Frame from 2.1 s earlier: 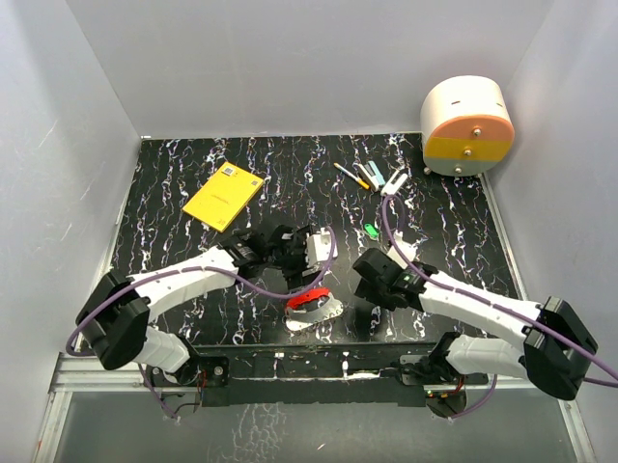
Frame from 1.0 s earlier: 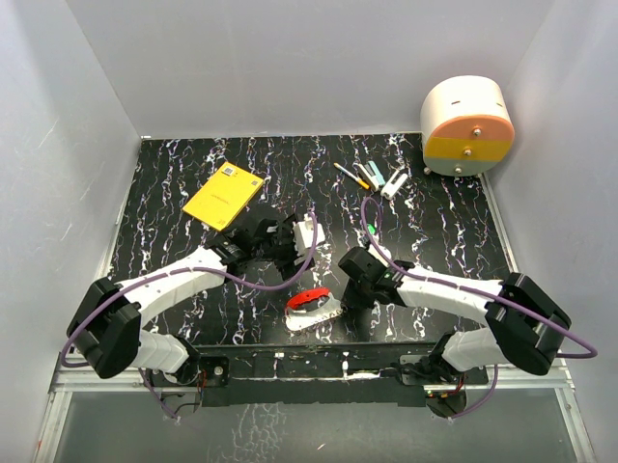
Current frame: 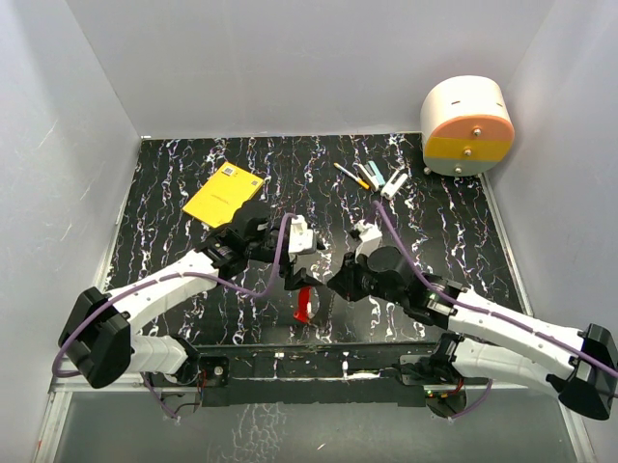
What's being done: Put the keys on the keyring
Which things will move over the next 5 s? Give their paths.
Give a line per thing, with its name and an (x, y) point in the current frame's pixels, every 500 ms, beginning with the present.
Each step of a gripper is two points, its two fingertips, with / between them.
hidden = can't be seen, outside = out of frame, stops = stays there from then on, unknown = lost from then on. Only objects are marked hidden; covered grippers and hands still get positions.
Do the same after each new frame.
metal keyring with red handle: (313, 307) (309, 314) (308, 312) (309, 315) (306, 315) (303, 314) (302, 313) (302, 311) (301, 305) (299, 298) (293, 294)
key with red tag: (301, 317) (307, 335) (313, 335) (314, 333) (312, 339) (310, 345) (307, 346) (303, 351) (313, 342) (310, 332) (305, 325)
robot's left gripper: (325, 249)/(323, 283) (318, 269)/(314, 296) (316, 275)/(313, 302) (317, 286)/(314, 301) (316, 289)/(313, 300) (315, 291)/(314, 298) (316, 290)/(315, 297) (316, 294)/(315, 296) (317, 291)/(317, 293) (314, 290)/(314, 292) (309, 282)/(309, 284)
robot's right gripper: (328, 282)/(330, 282) (317, 292)/(319, 291) (313, 290)/(314, 289) (310, 289)/(312, 288) (309, 288)/(311, 287) (311, 289)/(313, 288) (308, 289)/(310, 287) (308, 285)/(309, 284) (315, 284)/(317, 282) (316, 288)/(318, 287) (321, 313)/(327, 309)

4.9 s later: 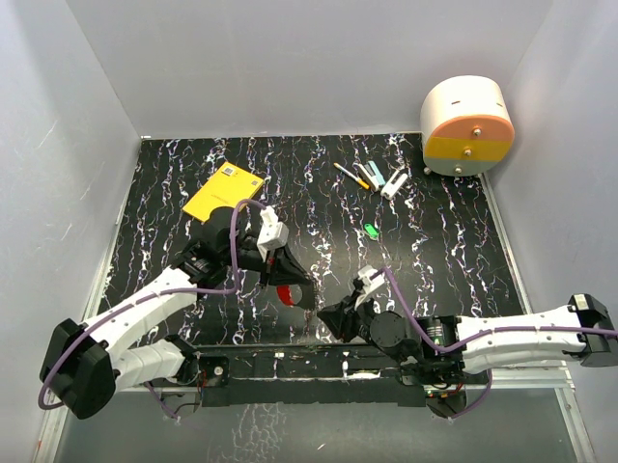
metal keyring with red handle: (296, 294) (280, 295) (271, 290) (271, 283) (270, 279) (270, 278) (270, 277) (269, 275) (268, 272) (269, 267) (269, 267)
key with red tag: (308, 327) (296, 317) (280, 309) (279, 304) (275, 300) (275, 300) (276, 299) (275, 297) (274, 295) (272, 290) (273, 290)
key with green tag: (371, 231) (371, 231) (371, 231) hidden hidden hidden hidden hidden hidden (352, 256) (327, 269)
robot's left gripper: (312, 280)/(311, 281) (298, 290)/(298, 292) (292, 288)/(292, 290) (291, 279)/(291, 281) (288, 274)/(288, 275) (289, 272)/(289, 274) (289, 271)/(288, 273) (288, 270)/(288, 272) stops
robot's right gripper: (318, 312)/(322, 309) (349, 292)/(364, 291) (361, 287)/(383, 290) (356, 225)/(379, 228) (360, 247)/(376, 246) (366, 240)/(379, 238) (368, 235)/(375, 233) (374, 234)/(376, 234) (374, 231)/(376, 231) (352, 254)/(354, 253) (325, 263)/(326, 262)

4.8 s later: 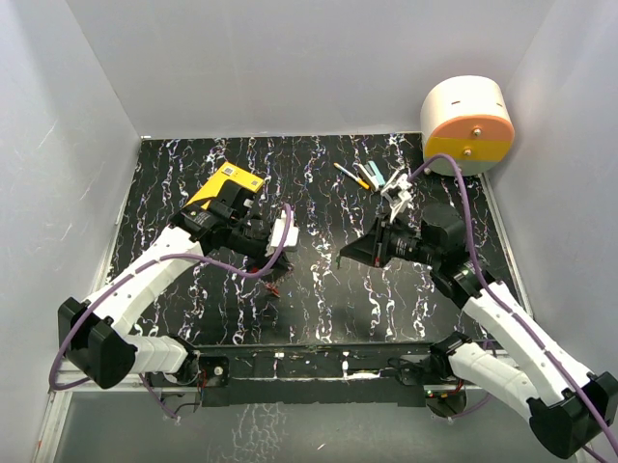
key with green tag: (339, 260) (303, 284) (296, 275) (288, 264) stops
robot's right gripper: (340, 251)/(341, 250) (307, 274)/(308, 273) (295, 264)/(296, 263) (291, 256)/(292, 255) (291, 254)/(293, 253) (291, 250)/(292, 249) (291, 248)/(292, 248) (293, 250)/(294, 250) (295, 248)/(296, 248) stops

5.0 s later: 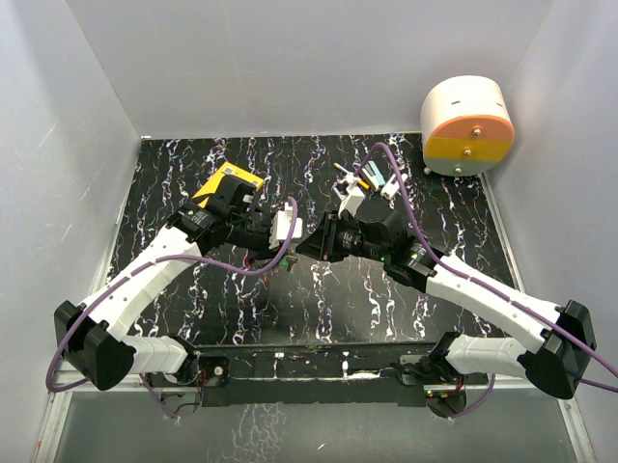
metal keyring with red handle: (266, 258) (266, 258) (266, 258) (266, 259) (266, 260) (267, 260) (267, 260) (267, 261) (268, 263) (270, 268) (270, 270)
key with red tag: (267, 280) (266, 280) (265, 280) (265, 280) (265, 281) (266, 283) (266, 283) (266, 284) (268, 287) (269, 290) (269, 293)
key with green tag: (287, 262) (286, 262) (285, 262) (284, 262) (284, 262) (285, 262) (287, 261) (289, 261) (291, 265) (290, 273) (285, 278)
robot's right gripper: (297, 247)/(300, 247) (295, 253)/(298, 253) (293, 251)/(298, 251) (288, 259)/(298, 257) (289, 261)/(300, 258) (288, 262)/(296, 260) (291, 263)/(293, 262) (294, 265)/(295, 264) (293, 268)/(294, 268) (299, 272)/(300, 272) (296, 273)/(298, 273)

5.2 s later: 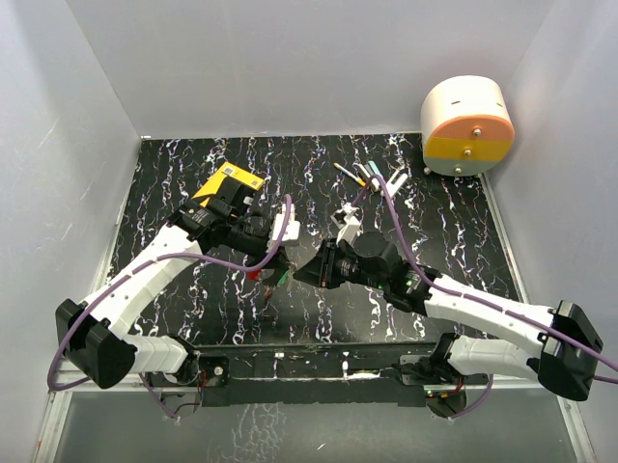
metal keyring with red handle: (269, 271) (271, 275) (272, 278) (272, 278) (272, 279) (273, 280) (283, 287) (289, 300) (300, 276) (306, 266) (306, 265)
key with red tag: (268, 294) (271, 298) (273, 301) (273, 301) (273, 303) (274, 304) (297, 307) (301, 310) (307, 297) (319, 290) (319, 287)
key with green tag: (283, 279) (287, 281) (289, 282) (289, 283) (289, 284) (289, 285) (291, 286) (291, 292) (300, 269) (305, 259) (305, 259)
robot's left gripper: (290, 268)/(290, 270) (292, 272)/(292, 274) (292, 273)/(292, 275) (293, 273)/(292, 275) (293, 274)/(292, 276) (292, 274)/(292, 276) (292, 273)/(291, 276) (289, 273)/(288, 278) (287, 255)/(286, 260) (293, 291)/(292, 299) (300, 286)/(300, 296)
robot's right gripper: (295, 273)/(298, 273) (306, 266)/(313, 264) (296, 268)/(302, 265) (290, 269)/(295, 267) (289, 270)/(292, 268) (288, 271)/(291, 269) (290, 269)/(292, 269) (297, 279)/(298, 279) (311, 257)/(311, 258) (317, 247)/(317, 248) (312, 247)/(312, 249)

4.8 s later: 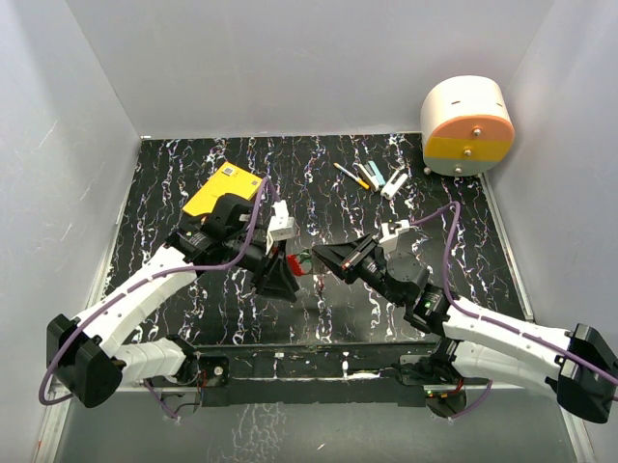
metal keyring with red handle: (305, 263) (308, 267) (308, 270) (305, 271) (305, 265) (306, 260) (307, 263) (306, 271) (304, 281) (305, 285) (302, 287)
key with red tag: (319, 287) (321, 287) (321, 290) (311, 289) (312, 284) (315, 280) (314, 282) (311, 286) (315, 299) stops
key with green tag: (304, 258) (305, 260) (308, 265) (310, 267) (311, 268) (311, 269) (310, 269) (308, 271) (302, 275) (301, 277) (304, 279)
robot's left gripper: (299, 290)/(298, 299) (303, 277)/(303, 288) (308, 271)/(307, 282) (307, 269)/(307, 281) (306, 265)/(306, 279) (301, 261)/(301, 278) (304, 256)/(305, 274) (306, 260)/(307, 278) (306, 261)/(307, 288) (306, 264)/(306, 281) (306, 272)/(306, 278)
robot's right gripper: (314, 247)/(315, 248) (311, 250)/(311, 252) (310, 252)/(309, 253) (310, 257)/(310, 258) (312, 260)/(312, 261) (313, 265)/(313, 266) (322, 265)/(322, 266) (318, 268)/(319, 269) (311, 268)/(312, 269) (309, 274)/(309, 275) (307, 277)/(308, 278)

